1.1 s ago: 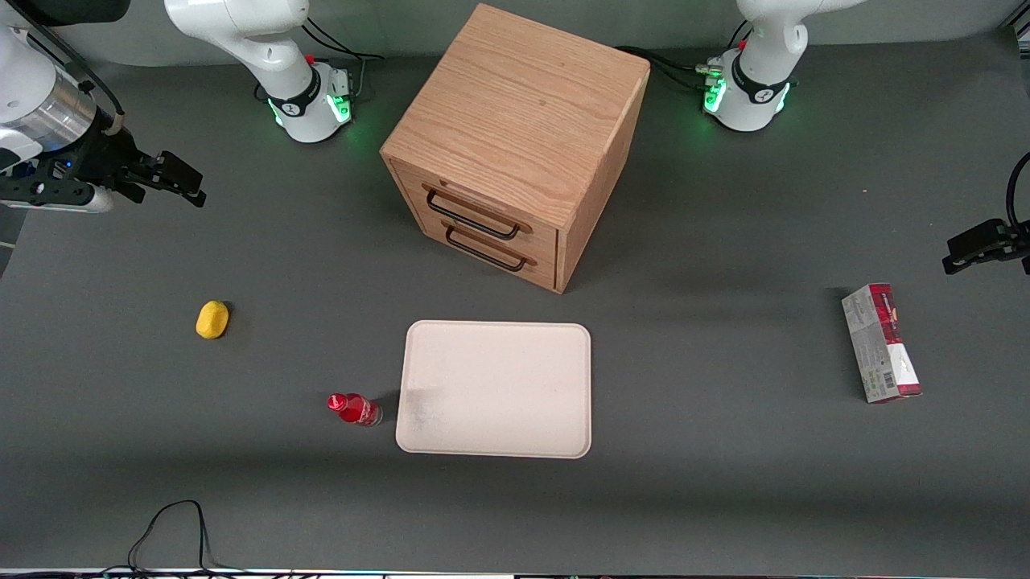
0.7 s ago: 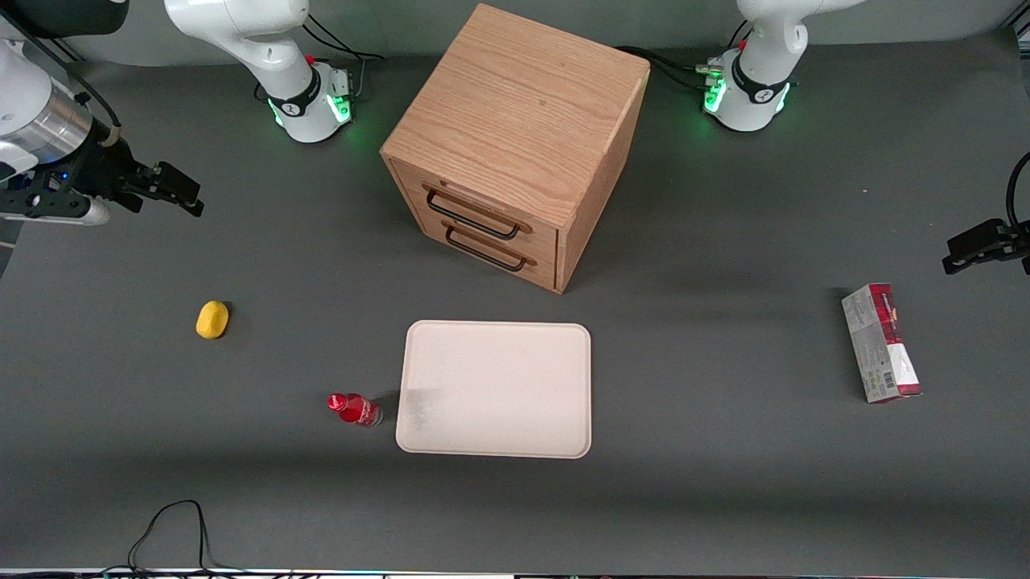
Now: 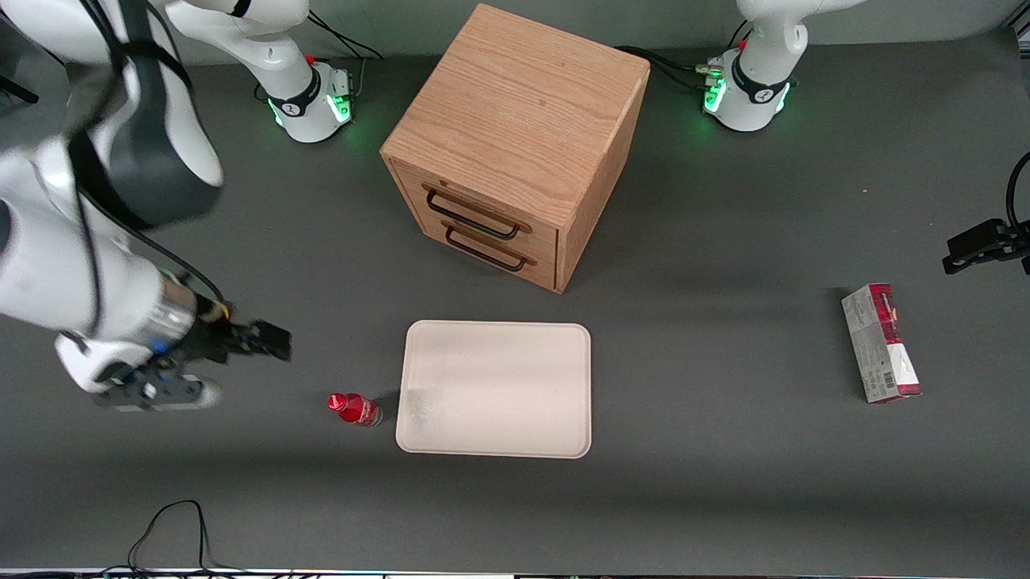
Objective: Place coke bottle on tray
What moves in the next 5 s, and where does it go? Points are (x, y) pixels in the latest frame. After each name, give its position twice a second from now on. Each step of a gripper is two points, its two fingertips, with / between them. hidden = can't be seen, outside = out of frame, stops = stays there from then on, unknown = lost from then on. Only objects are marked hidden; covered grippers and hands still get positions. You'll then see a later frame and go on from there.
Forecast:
red coke bottle: (356, 409) (356, 409) (356, 409) (353, 409) (330, 410) (365, 410) (414, 426) (418, 423) stops
gripper: (227, 355)/(285, 353) (313, 411)/(363, 411) (324, 405)/(371, 405) (335, 405)/(354, 405) (304, 397)/(326, 397) (346, 395)/(369, 392) (397, 419)/(416, 416) (396, 415)/(418, 412) (367, 426)/(419, 421) (231, 351)/(292, 356) (158, 243)/(215, 249)

